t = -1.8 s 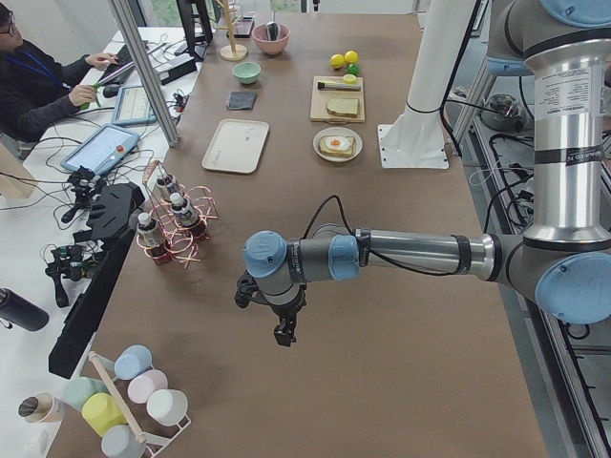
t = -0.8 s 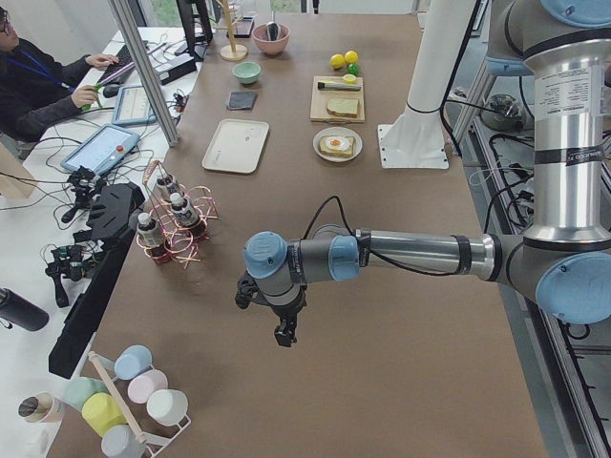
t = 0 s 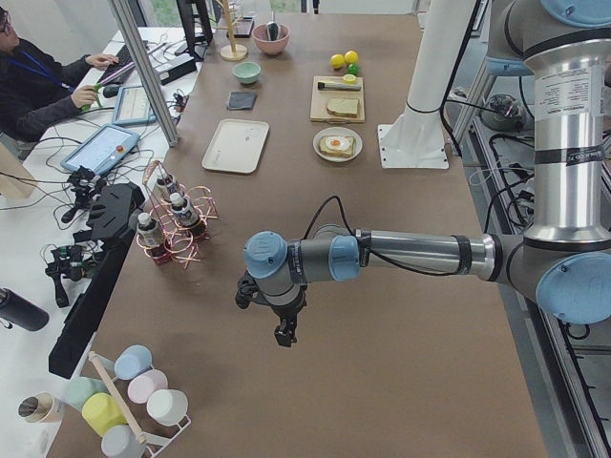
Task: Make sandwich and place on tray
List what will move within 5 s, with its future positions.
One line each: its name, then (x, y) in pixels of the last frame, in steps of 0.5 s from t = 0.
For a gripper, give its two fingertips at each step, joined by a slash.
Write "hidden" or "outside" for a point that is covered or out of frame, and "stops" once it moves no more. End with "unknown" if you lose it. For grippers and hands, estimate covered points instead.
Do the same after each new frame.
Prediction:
robot's left gripper: (293, 339)/(303, 306) (293, 339)/(303, 306) (288, 336)/(299, 303) (256, 311)/(271, 280) (217, 248)/(234, 221) (225, 208)/(242, 183) (247, 188)/(261, 165) (269, 168)/(279, 148) (282, 158)/(291, 138) stops
robot's right gripper: (318, 14)/(319, 5) (318, 14)/(319, 5) (314, 14)/(314, 4) (313, 13)/(313, 4) (313, 14)/(312, 6) (311, 15)/(310, 7) (305, 20)/(304, 12) (299, 40)/(299, 33) (310, 59)/(312, 52) (324, 72)/(327, 66) (333, 81)/(336, 76)

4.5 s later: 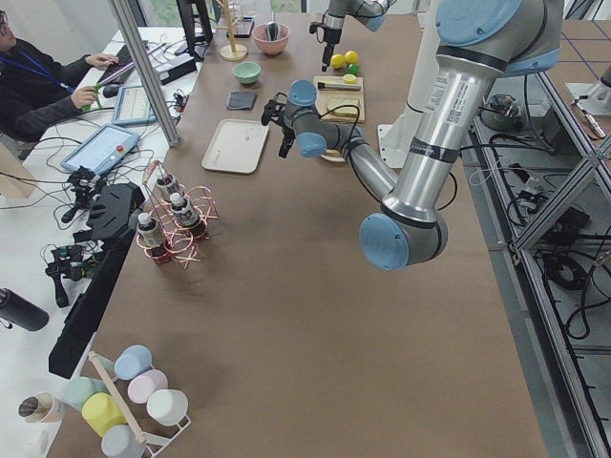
plain bread slice: (343, 107) (343, 107) (343, 107) (343, 107) (343, 107) (342, 106) (335, 100) (330, 99) (331, 108) (339, 125) (338, 130)
robot's right gripper: (324, 72)/(327, 67) (333, 81)/(336, 76) (337, 94)/(339, 90) (338, 99)/(340, 95) (339, 101)/(340, 97) (339, 102)/(340, 100) (335, 96)/(335, 95) (324, 84)/(324, 84) (327, 98)/(327, 98) (338, 120)/(338, 119) (337, 124)/(337, 123)

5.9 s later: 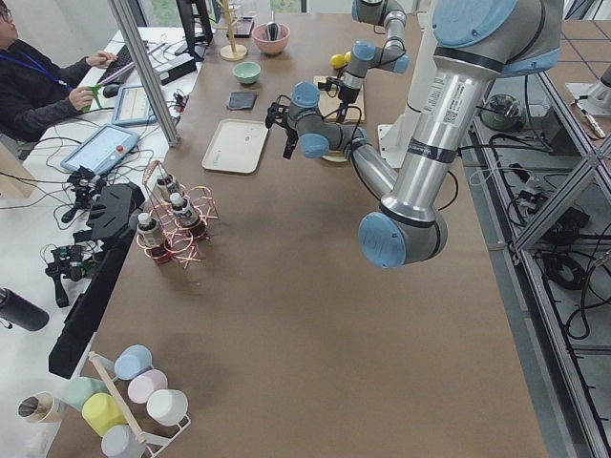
robot's left gripper: (287, 157)/(295, 137) (288, 157)/(295, 137) (288, 156)/(296, 136) (294, 157)/(301, 137) (306, 159)/(312, 139) (309, 158)/(315, 139) (318, 162)/(322, 142) (325, 172)/(329, 154) (327, 168)/(330, 159) (331, 165)/(333, 158) (334, 164)/(335, 159)
robot's right gripper: (335, 130)/(335, 130) (335, 130)/(335, 129) (332, 127)/(333, 120) (315, 101)/(319, 93) (305, 67)/(306, 58) (301, 26)/(299, 17) (308, 1)/outside stops

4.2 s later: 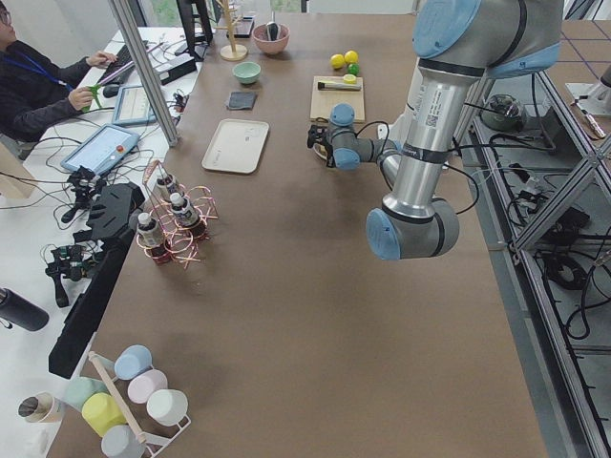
round white plate: (337, 144) (337, 144) (337, 144) (337, 144) (333, 140) (325, 136) (300, 136) (275, 136) (256, 139) (237, 142) (236, 142)
robot's left gripper: (329, 167)/(331, 159) (332, 163)/(334, 157) (334, 164)/(335, 159) (334, 164)/(336, 160) (334, 159)/(335, 159) (323, 153)/(323, 152) (291, 150)/(291, 149) (254, 154)/(254, 154) (232, 154)/(233, 154) stops

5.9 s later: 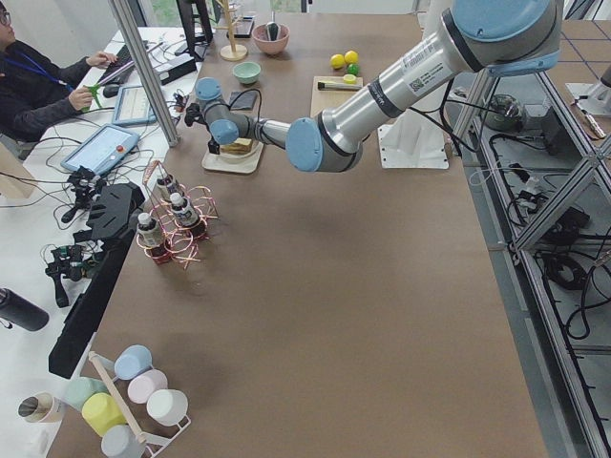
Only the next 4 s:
robot's left gripper: (220, 154)/(226, 137) (233, 146)/(240, 126) (257, 153)/(264, 131) (254, 210)/(266, 186) (249, 286)/(263, 259) (263, 329)/(279, 298) (272, 347)/(283, 312) (277, 347)/(285, 311) (280, 349)/(288, 313)

